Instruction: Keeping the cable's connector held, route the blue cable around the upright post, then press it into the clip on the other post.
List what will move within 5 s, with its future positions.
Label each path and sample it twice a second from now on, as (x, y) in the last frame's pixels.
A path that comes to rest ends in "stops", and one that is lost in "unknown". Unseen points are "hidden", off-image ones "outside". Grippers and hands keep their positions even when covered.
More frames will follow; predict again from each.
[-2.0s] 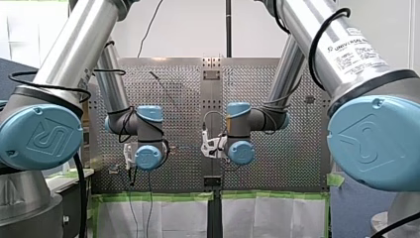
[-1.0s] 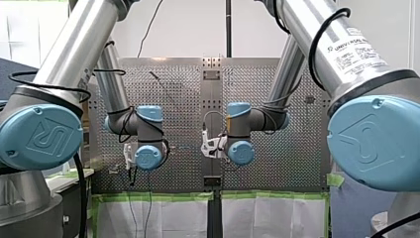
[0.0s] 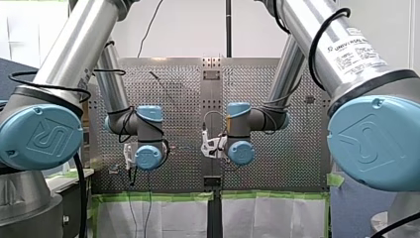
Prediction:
blue cable: (155, 175) (155, 175) (154, 177) (153, 179) (153, 179) (154, 173) (155, 163) (155, 152) (151, 141) (142, 129) (134, 123)
robot's left gripper: (165, 145) (165, 145) (165, 145) (163, 154) (162, 157) (163, 148) (161, 127) (159, 100) (153, 72) (148, 51) (142, 37)
robot's right gripper: (225, 140) (225, 140) (226, 155) (226, 155) (226, 155) (223, 140) (215, 108) (212, 88) (209, 78) (207, 61) (205, 56)

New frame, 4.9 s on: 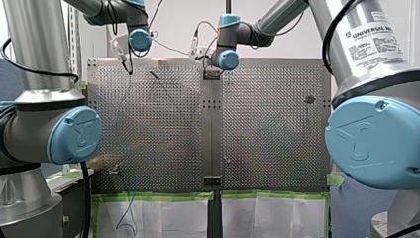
blue cable: (135, 122) (134, 125) (128, 134) (127, 139) (130, 141) (136, 143) (140, 146) (148, 145) (155, 143) (161, 142) (161, 144)
robot's left gripper: (143, 36) (139, 46) (132, 65) (135, 72) (143, 82) (145, 84) (151, 94) stops
robot's right gripper: (206, 55) (204, 55) (201, 58) (202, 70) (204, 81) (202, 96) (203, 110) (205, 128) (209, 147) (211, 166) (214, 184)

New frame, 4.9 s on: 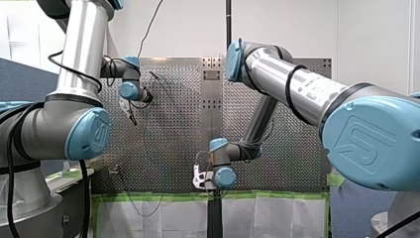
robot's right gripper: (213, 181) (220, 193) (227, 207) (236, 214) (243, 205) (247, 188) (250, 178) (260, 172) (258, 171) (250, 172) (249, 176)

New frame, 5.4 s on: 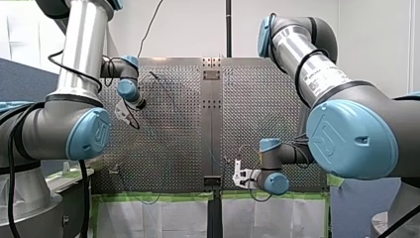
robot's left gripper: (143, 103) (141, 104) (140, 106) (139, 105) (138, 104) (132, 102) (133, 101) (133, 101) (132, 109) (136, 117) (138, 117)

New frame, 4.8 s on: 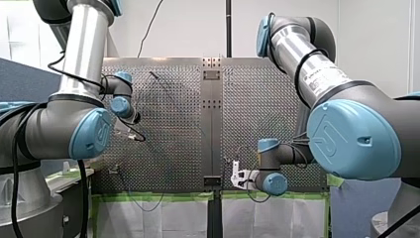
robot's left gripper: (137, 117) (140, 115) (147, 120) (148, 122) (147, 125) (148, 126) (149, 126) (144, 123) stops

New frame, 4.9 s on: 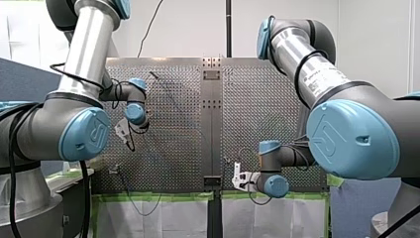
robot's left gripper: (145, 123) (144, 125) (141, 124) (138, 122) (136, 119) (141, 116) (139, 108) (139, 100) (139, 86) (142, 62) (149, 53)

